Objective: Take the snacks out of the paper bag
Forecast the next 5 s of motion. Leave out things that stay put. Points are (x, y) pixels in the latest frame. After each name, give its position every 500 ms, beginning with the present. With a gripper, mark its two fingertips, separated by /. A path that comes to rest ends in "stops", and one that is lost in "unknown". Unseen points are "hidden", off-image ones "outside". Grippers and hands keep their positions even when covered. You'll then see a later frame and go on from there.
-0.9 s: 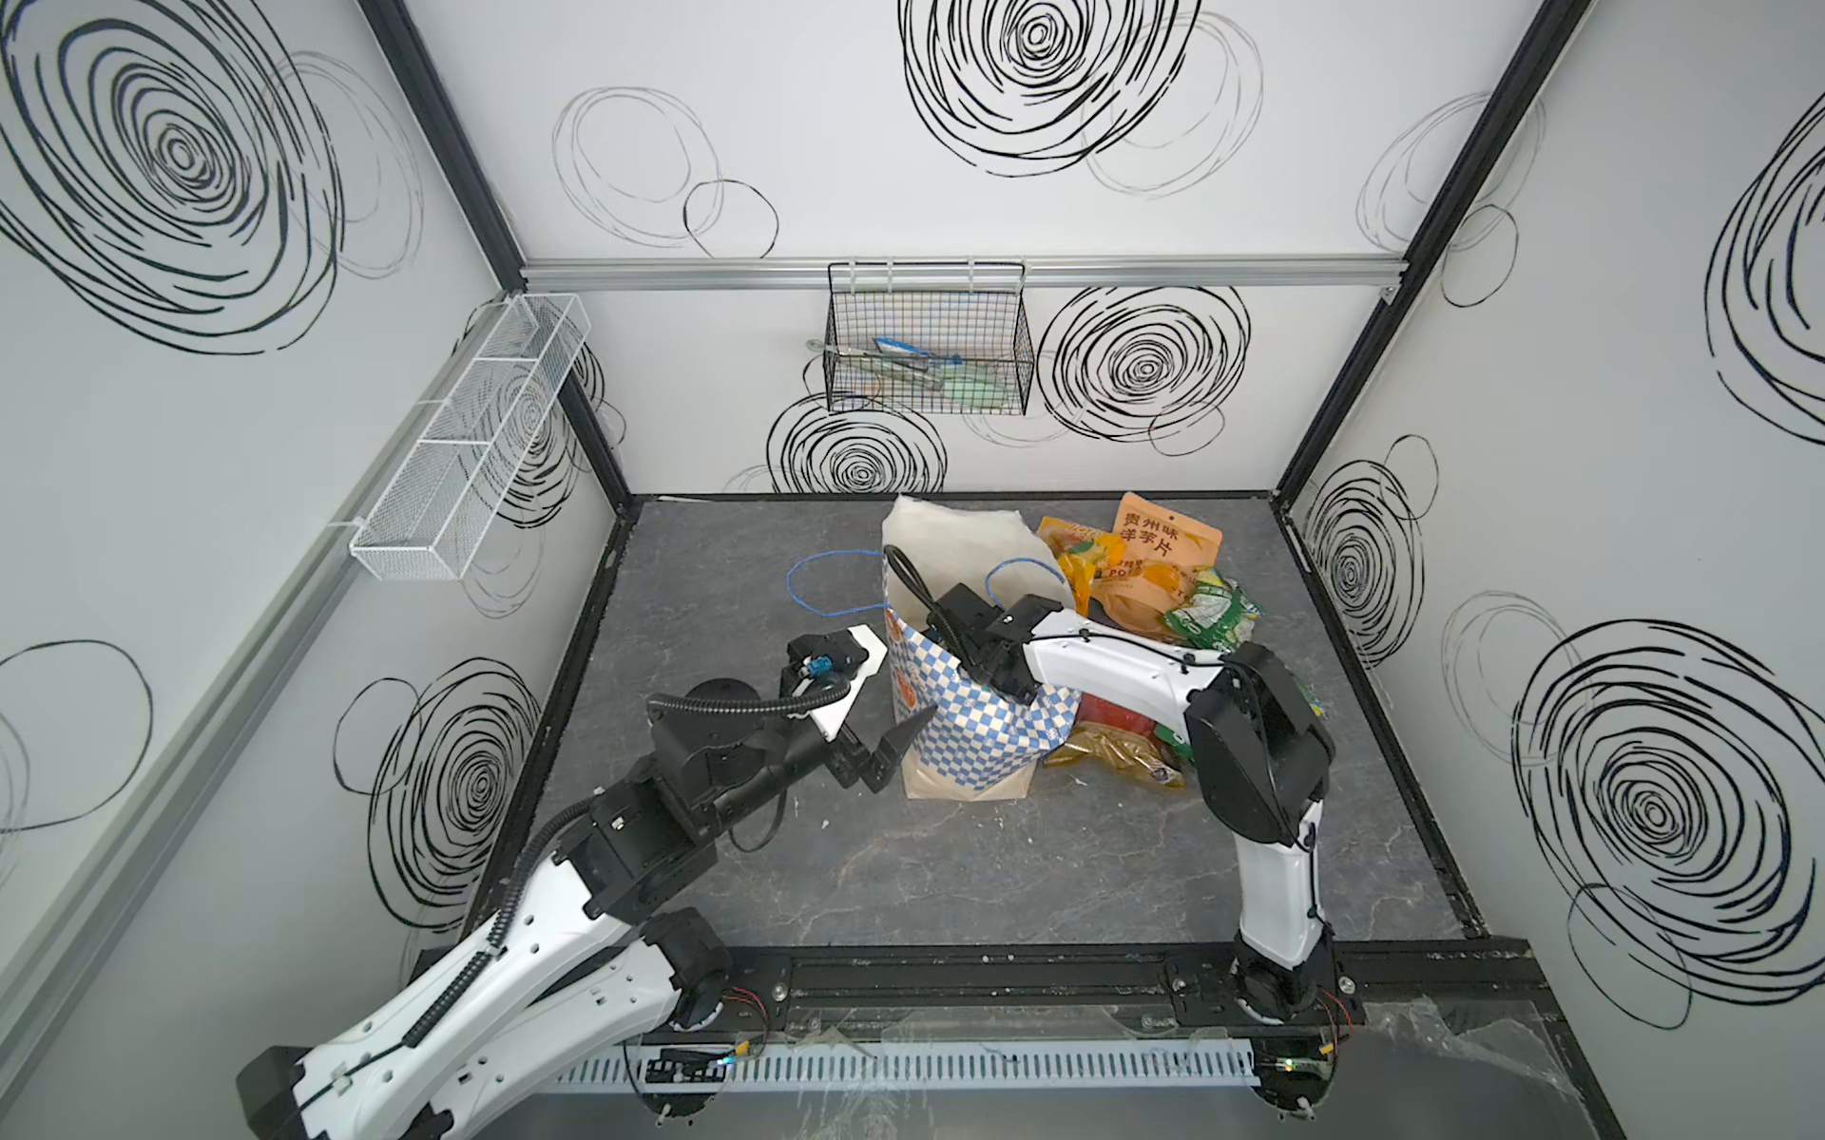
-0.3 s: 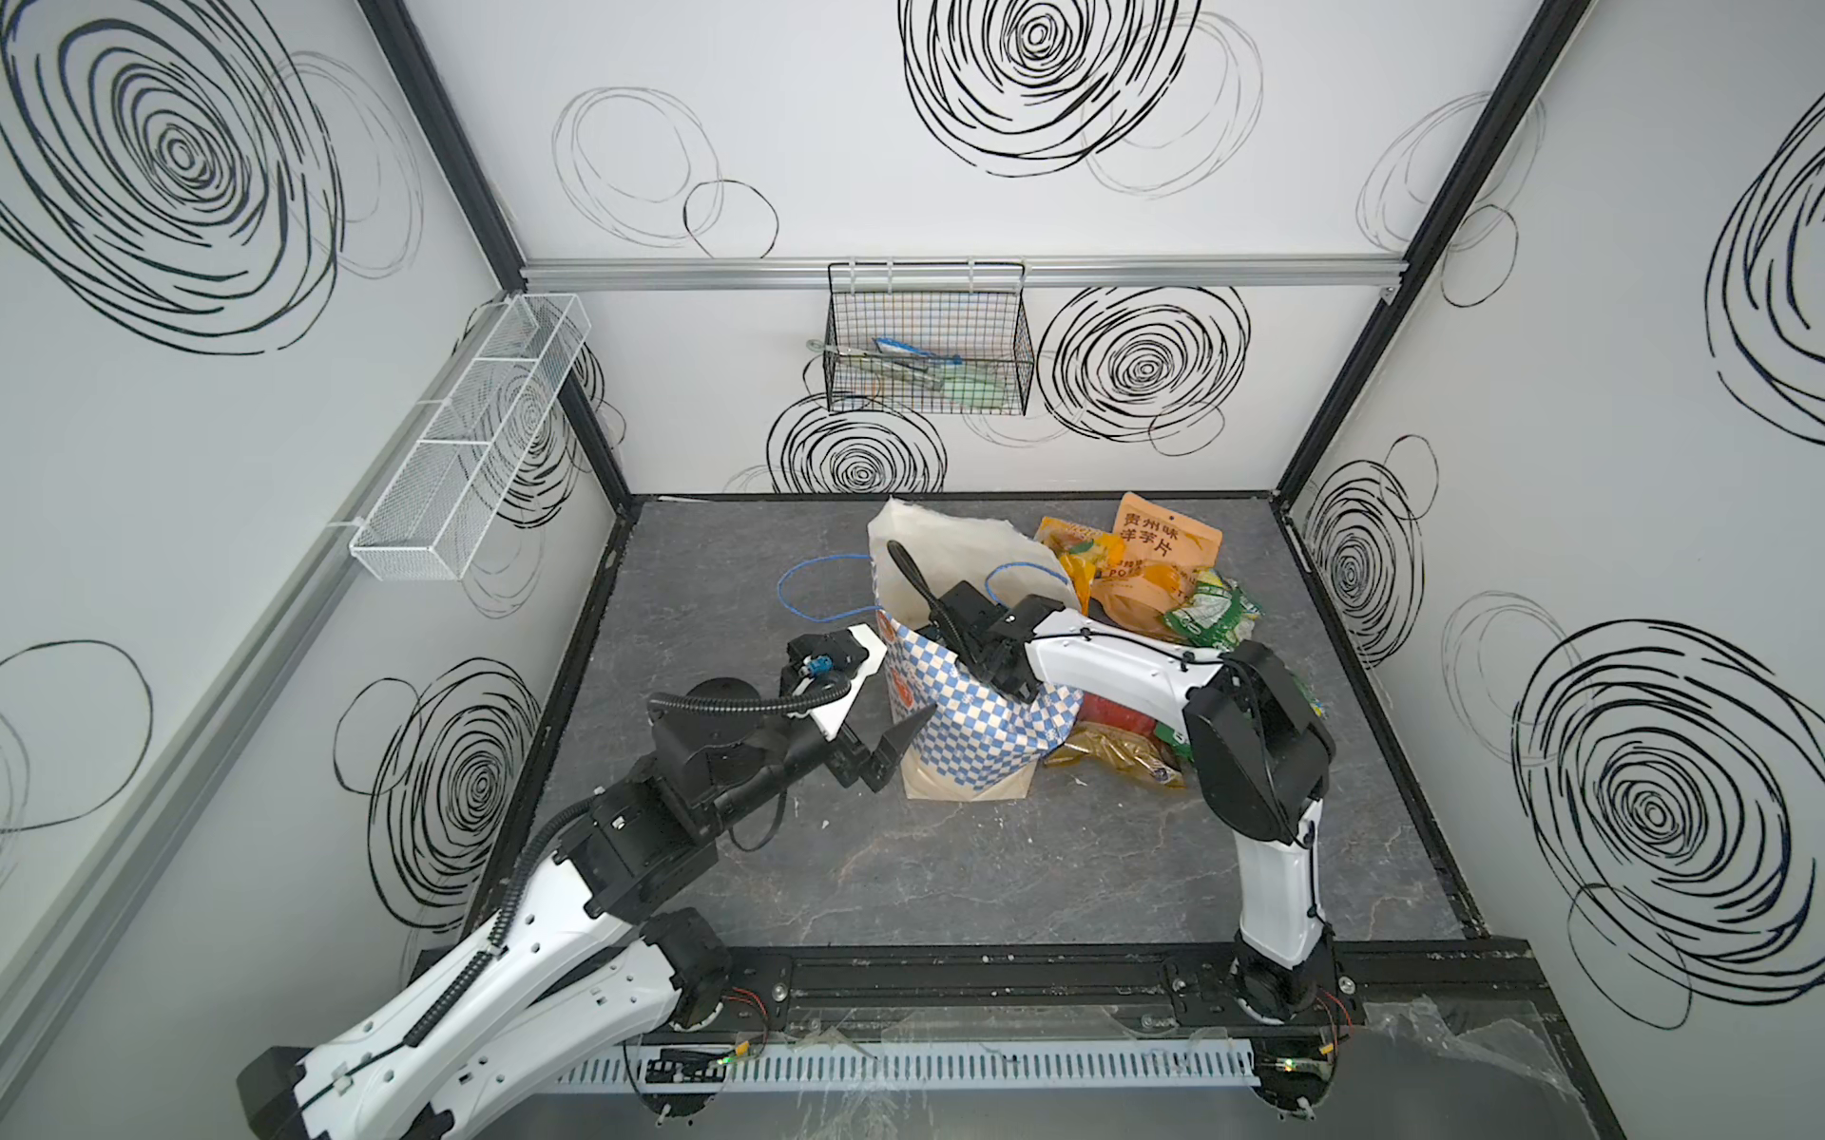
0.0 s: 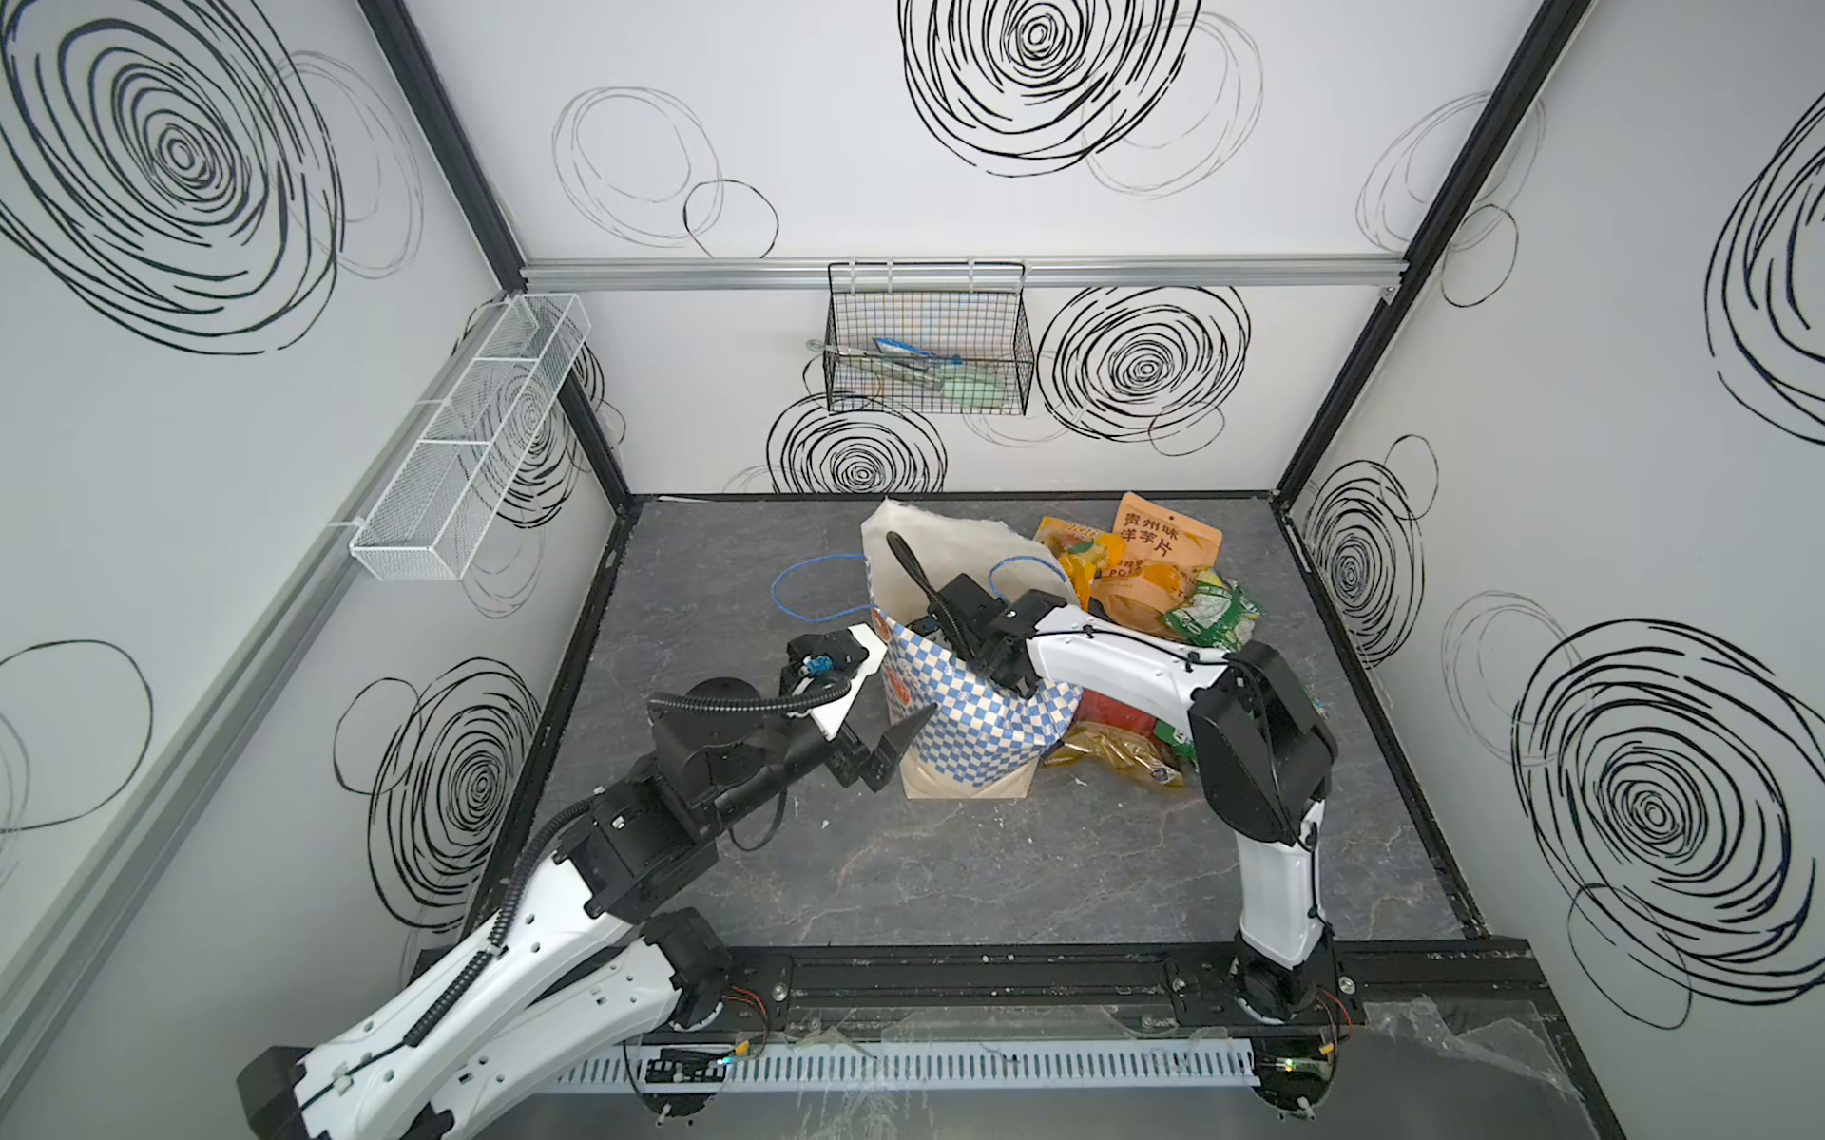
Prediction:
yellow-orange snack bag: hidden hidden (930, 644) (932, 624) (934, 578) (935, 532) (961, 465) (1169, 467) (1138, 670) (1105, 744) (1072, 818)
robot's left gripper: (873, 639)/(933, 705) (873, 639)/(933, 705) (874, 639)/(933, 706) (874, 639)/(934, 706) (874, 639)/(933, 706) (873, 638)/(933, 705) (882, 644)/(939, 714) (941, 696)/(974, 790) stops
robot's right gripper: (948, 730)/(949, 729) (940, 712)/(942, 711) (935, 669)/(937, 668) (938, 619)/(940, 619) (950, 575)/(952, 574) (946, 542)/(948, 542) (975, 469)/(977, 468) (1176, 467)/(1179, 467) (1157, 663)/(1159, 663) (1112, 783)/(1114, 783) (1075, 812)/(1086, 812)

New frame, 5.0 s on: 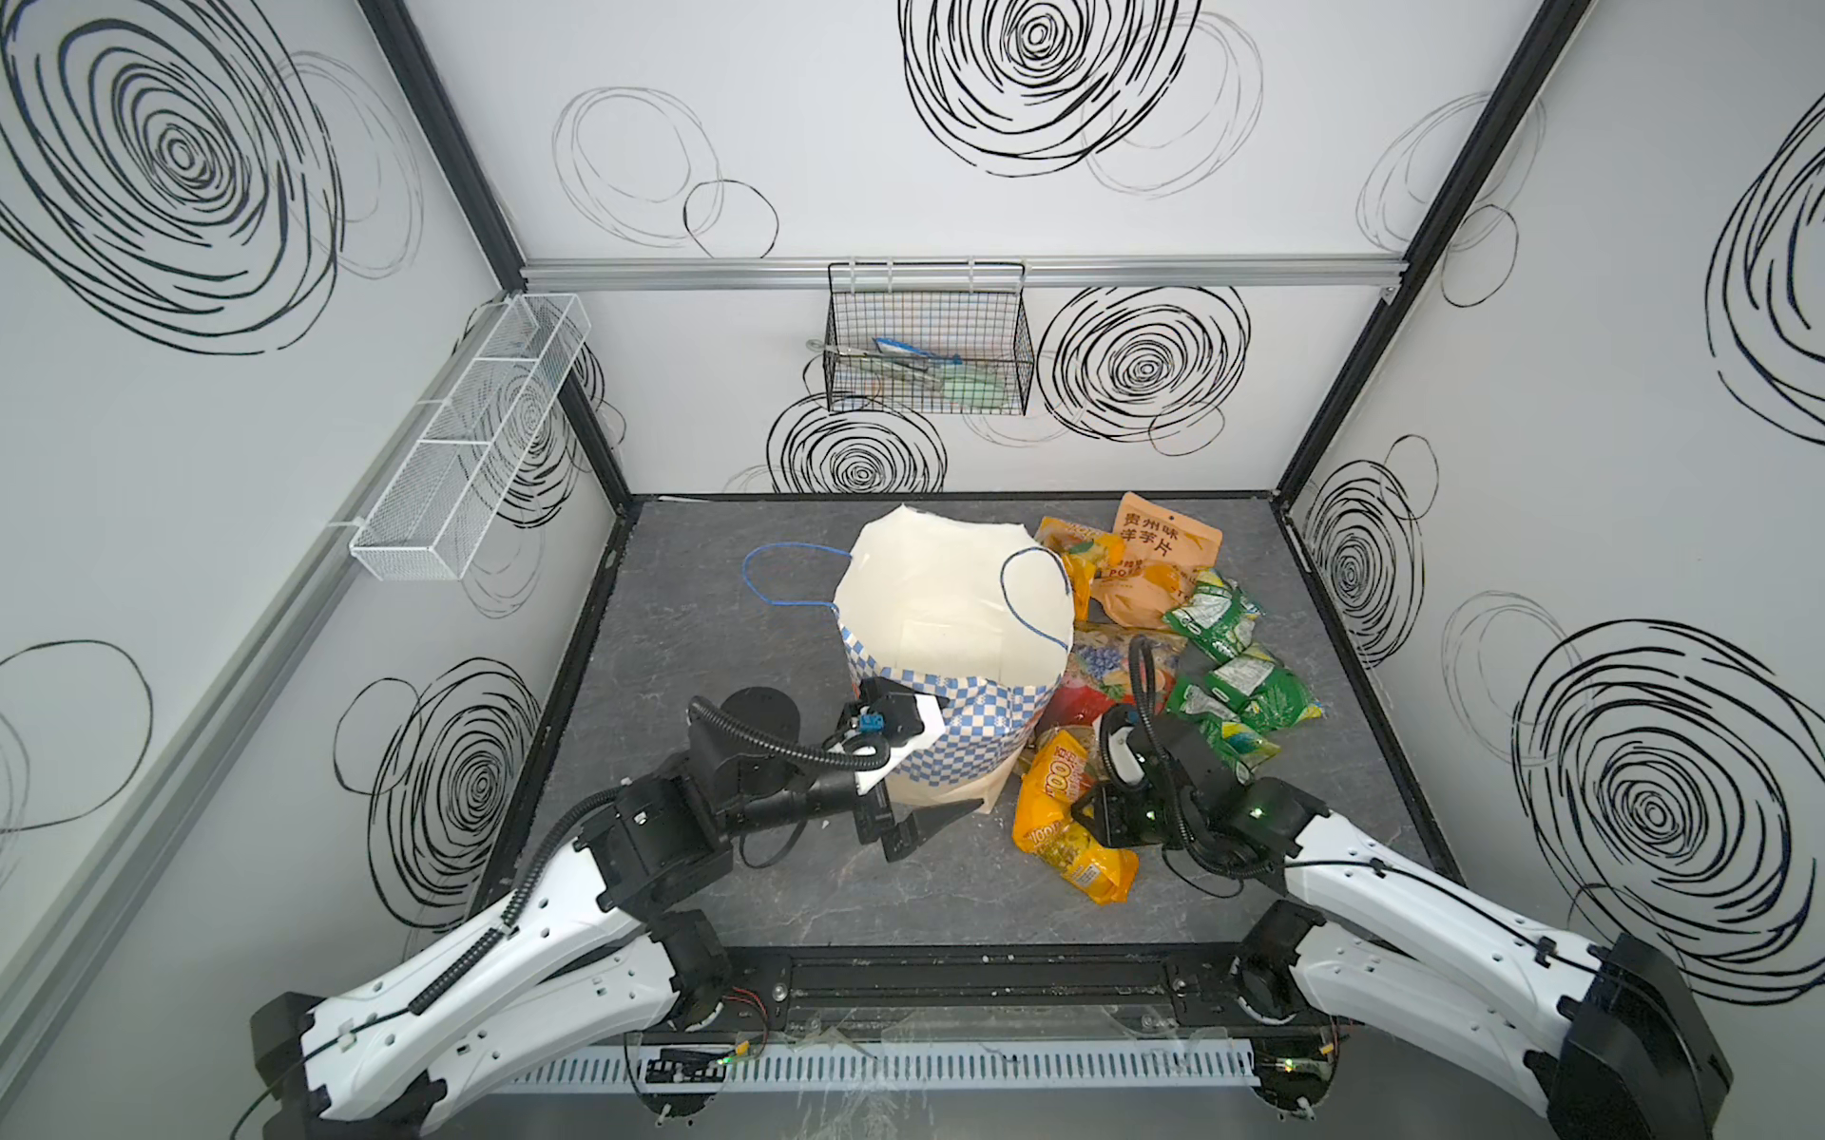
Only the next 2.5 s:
robot's left gripper: (950, 706)/(980, 801) (951, 707)/(980, 803) (957, 719)/(980, 820) (823, 641)/(897, 689) (648, 695)/(726, 667) (673, 680)/(745, 667)
robot's right gripper: (1075, 812)/(1086, 812) (1053, 788)/(1107, 790) (1124, 668)/(1185, 685) (1222, 645)/(1289, 676) (1206, 642)/(1276, 661) (1189, 652)/(1258, 663)

